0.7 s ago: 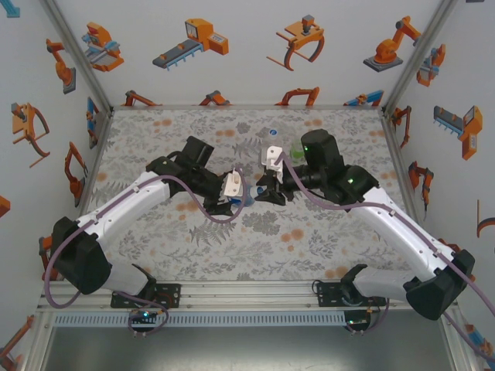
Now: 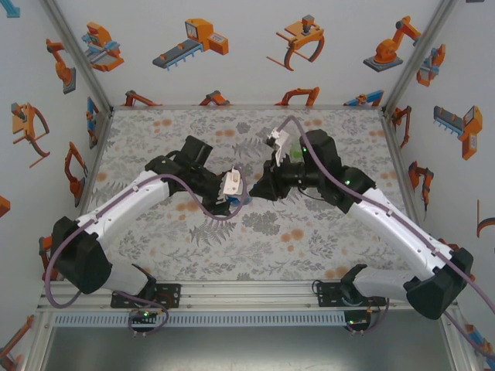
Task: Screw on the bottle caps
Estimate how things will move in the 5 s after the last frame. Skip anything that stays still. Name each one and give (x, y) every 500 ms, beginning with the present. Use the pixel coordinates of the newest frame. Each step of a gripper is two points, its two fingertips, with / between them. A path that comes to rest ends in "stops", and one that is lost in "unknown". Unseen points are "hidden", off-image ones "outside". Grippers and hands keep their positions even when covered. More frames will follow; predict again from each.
blue-labelled clear water bottle: (242, 197) (245, 194) (248, 191) (261, 180) (279, 165) (288, 159) stops
robot's left gripper: (243, 195)/(240, 212) (241, 195)/(238, 211) (245, 187)/(239, 216) (236, 167)/(238, 197) (231, 160)/(236, 190) (231, 160)/(235, 190) (231, 160)/(235, 190) (226, 154)/(234, 183) (179, 151)/(201, 168) (152, 168)/(177, 173) (151, 170)/(175, 173)
robot's right gripper: (248, 177)/(253, 172) (255, 169)/(261, 172) (257, 162)/(264, 163) (260, 151)/(268, 150) (277, 138)/(285, 136) (285, 133)/(293, 132) (283, 129)/(296, 127) (301, 121)/(328, 118) (330, 151)/(359, 152) (336, 176)/(363, 179) (333, 178)/(359, 181)

